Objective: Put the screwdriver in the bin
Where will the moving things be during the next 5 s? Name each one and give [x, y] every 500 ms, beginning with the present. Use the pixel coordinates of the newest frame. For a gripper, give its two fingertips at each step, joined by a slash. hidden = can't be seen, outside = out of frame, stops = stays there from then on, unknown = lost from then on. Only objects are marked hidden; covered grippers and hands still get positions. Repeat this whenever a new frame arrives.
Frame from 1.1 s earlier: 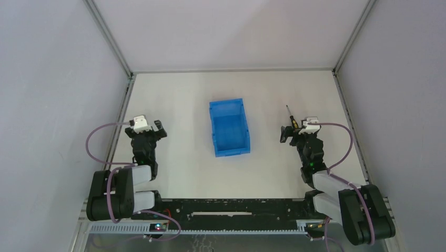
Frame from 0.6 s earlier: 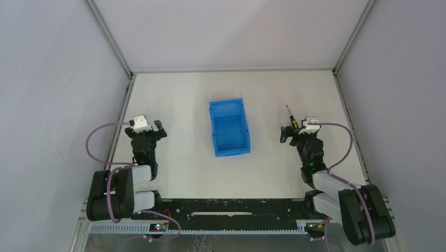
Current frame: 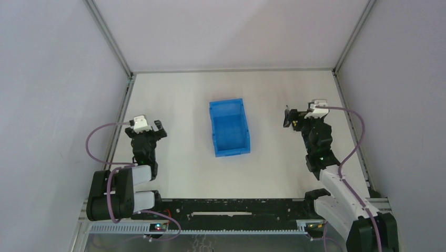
black and yellow screwdriver: [293, 118] [293, 118] [293, 118] [293, 118] [293, 118] [293, 118] [293, 118] [294, 116] [300, 98] [306, 71] [293, 71]
right gripper: [286, 126]/[296, 129] [295, 109]/[307, 112] [302, 91]/[316, 95] [300, 89]/[313, 92] [291, 108]/[303, 109] [289, 119]/[301, 120] [290, 127]/[300, 127] [292, 126]/[298, 126] [298, 111]/[303, 111] [303, 89]/[309, 90] [290, 89]/[296, 90]

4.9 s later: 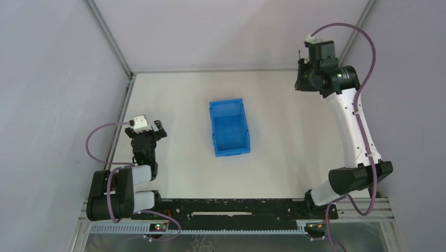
black and yellow screwdriver: [300, 70] [263, 74] [243, 85] hidden hidden hidden [230, 135] stops
right gripper: [297, 88]/[303, 89] [262, 93]/[268, 94] [243, 104]/[250, 105] [239, 129]/[245, 129] [234, 136]/[241, 136] [229, 141]/[237, 140] [226, 139]/[236, 139] [221, 121]/[232, 121] [217, 105]/[230, 104] [234, 97]/[246, 96] [278, 86]/[291, 87]

